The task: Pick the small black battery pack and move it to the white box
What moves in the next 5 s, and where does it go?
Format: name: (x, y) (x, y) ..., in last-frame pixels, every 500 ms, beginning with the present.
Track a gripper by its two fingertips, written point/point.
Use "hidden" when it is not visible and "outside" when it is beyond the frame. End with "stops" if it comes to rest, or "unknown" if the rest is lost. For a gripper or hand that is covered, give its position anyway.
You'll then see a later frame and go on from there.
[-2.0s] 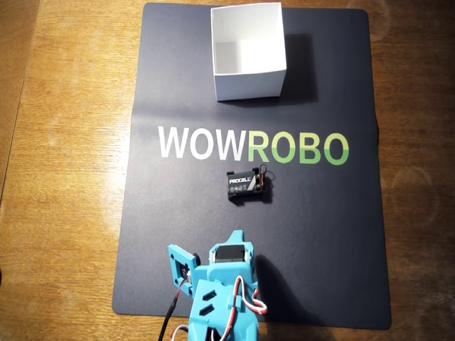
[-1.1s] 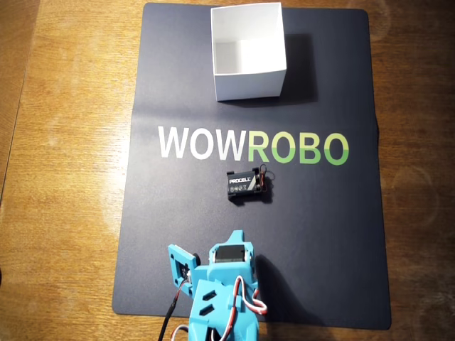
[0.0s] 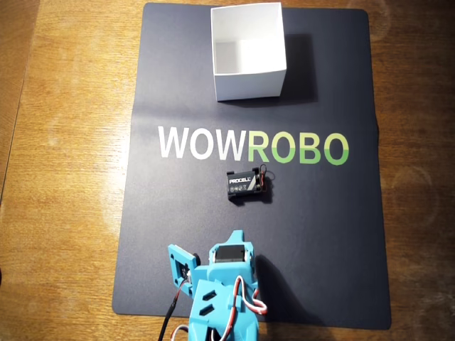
blue robot gripper: (238, 231)/(238, 236) (238, 231)/(238, 236) (238, 231)/(238, 236) (238, 228)/(238, 234) (239, 220)/(239, 226) (239, 205)/(240, 211) (238, 187)/(242, 206) (237, 168)/(245, 207) (240, 166)/(248, 205) (242, 164)/(250, 202) (245, 163)/(252, 200)

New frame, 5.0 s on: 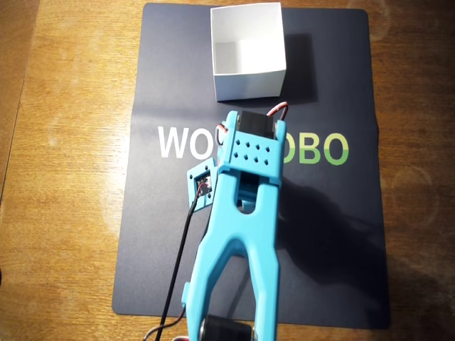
blue robot gripper: (245, 163)/(252, 200) (239, 164)/(246, 200) (239, 166)/(245, 199) (240, 173)/(245, 198) (240, 173)/(245, 197) (240, 170)/(245, 195) (240, 152)/(245, 178) (240, 106)/(245, 132) (240, 70)/(245, 97) (242, 55)/(247, 81) (244, 47)/(249, 75)

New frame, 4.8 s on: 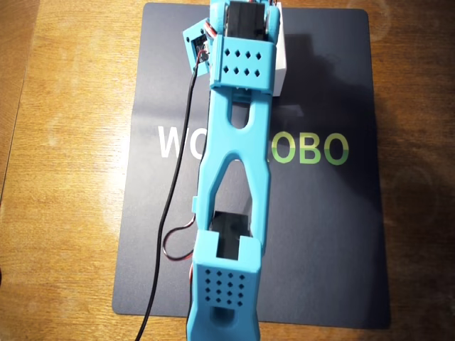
blue robot gripper: (243, 50)/(248, 75) (244, 43)/(251, 76) (246, 43)/(253, 80) (239, 81)/(246, 120) (234, 189)/(238, 204) (241, 231)/(241, 237) (243, 236)/(242, 241) stops

